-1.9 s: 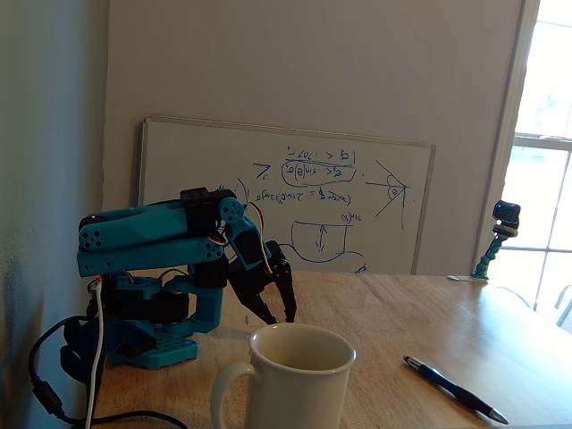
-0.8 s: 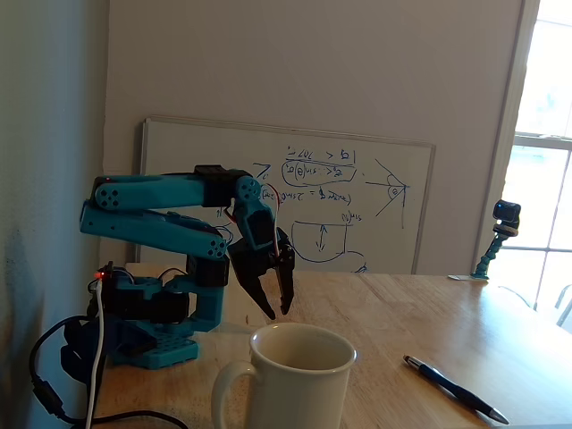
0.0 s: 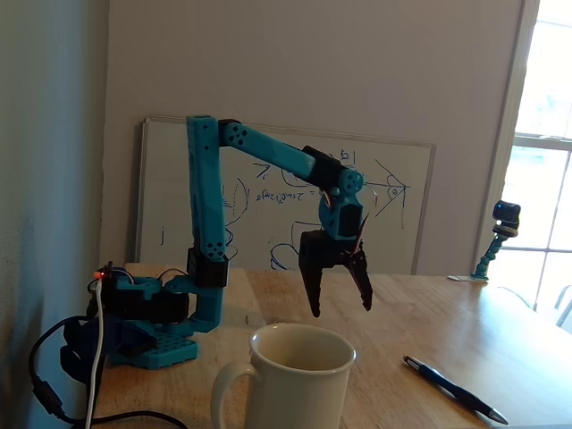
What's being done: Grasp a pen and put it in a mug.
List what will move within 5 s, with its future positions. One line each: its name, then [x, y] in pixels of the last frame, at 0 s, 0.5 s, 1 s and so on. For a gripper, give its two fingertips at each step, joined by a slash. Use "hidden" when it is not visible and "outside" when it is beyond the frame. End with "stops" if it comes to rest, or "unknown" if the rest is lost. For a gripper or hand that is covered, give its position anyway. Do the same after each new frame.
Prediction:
dark blue pen: [456, 390] [456, 390] [456, 390] [456, 390] [454, 390] [448, 383] [458, 340] [442, 292] [418, 267] [391, 252] [354, 233]
black robot gripper: [316, 316]/[368, 310] [366, 352]/[407, 335] [392, 371]/[432, 351] [409, 384]/[447, 362] [410, 385]/[433, 374] [414, 375]/[424, 371] [425, 343]/[432, 337] [412, 309]/[418, 304] [394, 278]/[403, 270] [389, 234]/[393, 235] [369, 202]/[364, 207]

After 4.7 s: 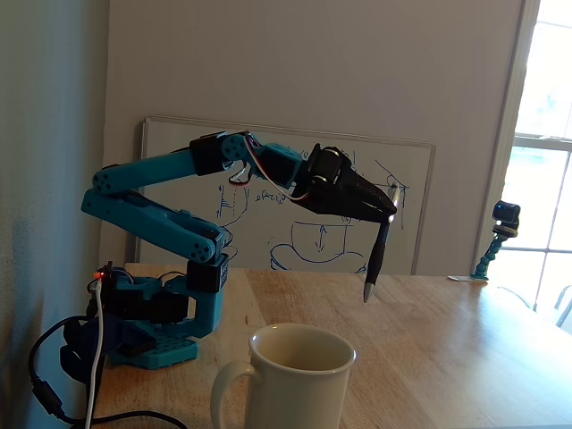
dark blue pen: [381, 245] [335, 225] [307, 224] [324, 274] [330, 296] hidden hidden hidden hidden hidden hidden
black robot gripper: [392, 213]/[391, 222] [354, 194]/[347, 198] [330, 193]/[320, 193] [349, 240]/[342, 241] [356, 270]/[351, 271] [362, 285]/[358, 286] [368, 285]/[365, 287] [383, 269]/[378, 276] [398, 275]/[405, 274] [394, 339]/[441, 302] [403, 391]/[474, 344]

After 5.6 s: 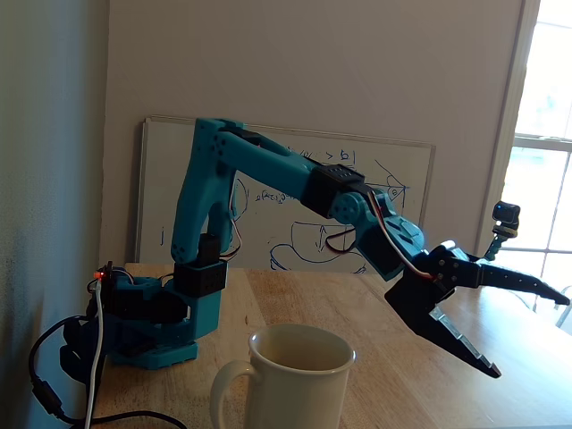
black robot gripper: [500, 376]/[569, 304] [504, 403]/[570, 366] [508, 427]/[570, 427] [488, 427]/[570, 427] [465, 427]/[564, 427] [435, 427]/[531, 427] [432, 427]/[530, 427] [445, 427]/[513, 427] [445, 427]/[484, 427] [436, 427]/[470, 427] [430, 427]/[462, 427]

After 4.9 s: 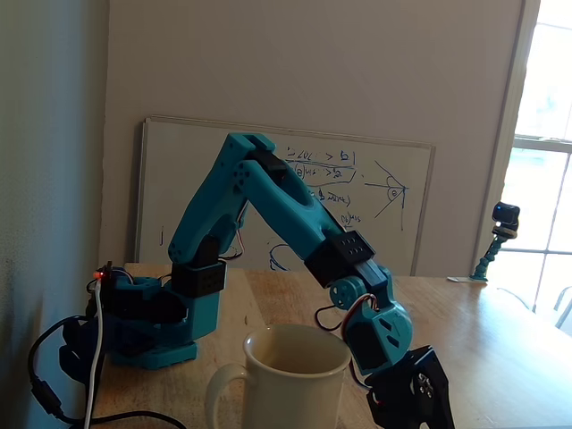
dark blue pen: hidden hidden hidden hidden hidden hidden hidden hidden [442, 395] [418, 385] [408, 381]
black robot gripper: [429, 427]/[461, 427] [436, 427]/[466, 427] [449, 427]/[474, 427] [449, 427]/[465, 427] [449, 427]/[462, 427] [449, 427]/[461, 427] [449, 427]/[460, 427] [431, 384]/[439, 373] [418, 347]/[423, 332] [412, 324]/[418, 315] [409, 315]/[416, 307]

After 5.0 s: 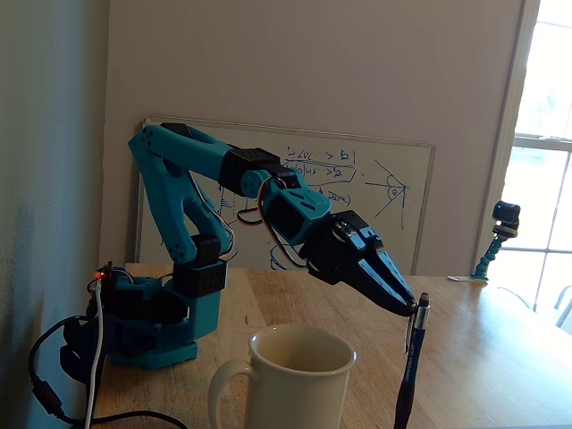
dark blue pen: [408, 381] [419, 323] [404, 270] [370, 242] [342, 254] [320, 283] [307, 305] [302, 366] [308, 382] stops
black robot gripper: [409, 315]/[416, 307] [409, 260]/[415, 253] [385, 207]/[388, 200] [349, 176]/[351, 168] [326, 187]/[330, 178] [311, 215]/[318, 204] [302, 232]/[312, 222] [320, 217]/[332, 215] [356, 186]/[356, 185] [361, 216]/[369, 197] [332, 298]/[346, 284]

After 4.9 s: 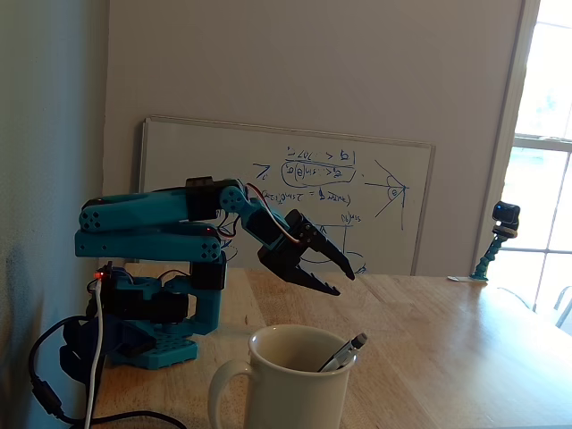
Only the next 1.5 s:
black robot gripper: [339, 293]/[353, 278] [307, 315]/[318, 307] [279, 326]/[289, 323] [279, 326]/[289, 323]

